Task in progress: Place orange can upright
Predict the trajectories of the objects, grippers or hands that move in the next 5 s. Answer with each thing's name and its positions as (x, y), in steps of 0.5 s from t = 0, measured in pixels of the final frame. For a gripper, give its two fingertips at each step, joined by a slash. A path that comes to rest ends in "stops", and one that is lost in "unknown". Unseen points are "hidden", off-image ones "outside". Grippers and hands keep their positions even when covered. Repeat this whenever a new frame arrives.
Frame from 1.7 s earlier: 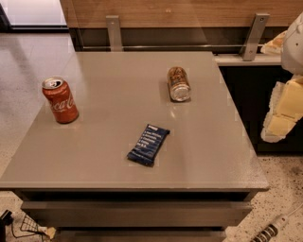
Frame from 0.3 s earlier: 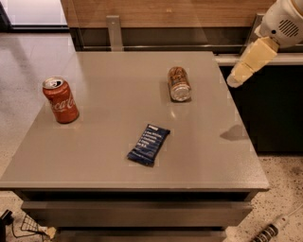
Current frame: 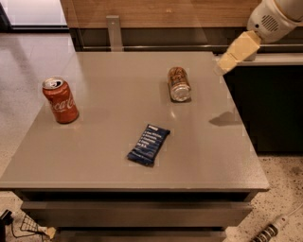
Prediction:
robot gripper: (218, 71)/(254, 40) (203, 66)/(248, 47) (195, 64)/(244, 53) (187, 65)/(239, 56) (177, 68)/(230, 58) (167, 72)/(221, 60) (164, 75)/(219, 63) (162, 78)/(218, 65) (161, 80)/(217, 67) (160, 81)/(216, 69) (159, 82)/(215, 73)

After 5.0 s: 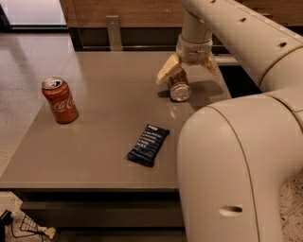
orange can: (179, 84) (182, 83) (184, 82) (187, 81) (186, 81) (183, 81) (187, 75) (194, 64) (205, 48) (209, 42) (208, 43)
robot gripper: (159, 82)/(215, 73) (163, 85)/(211, 78) (167, 88)/(207, 82) (173, 90)/(203, 84) (174, 90)/(200, 82) (171, 90)/(198, 82) (175, 84)/(202, 77) (182, 73)/(209, 66) (192, 58)/(215, 49) (196, 51)/(215, 41) (196, 52)/(214, 42)

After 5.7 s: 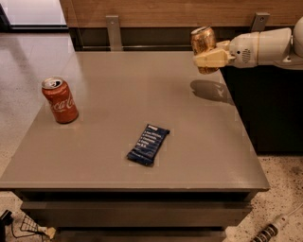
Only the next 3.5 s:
orange can: (205, 50) (198, 60) (192, 65) (189, 70) (188, 74) (187, 77) stops
robot gripper: (195, 61)/(210, 48) (188, 70)/(202, 58) (182, 75)/(197, 64) (178, 79)/(193, 68) (177, 83)/(192, 72) (176, 86)/(191, 74) stops

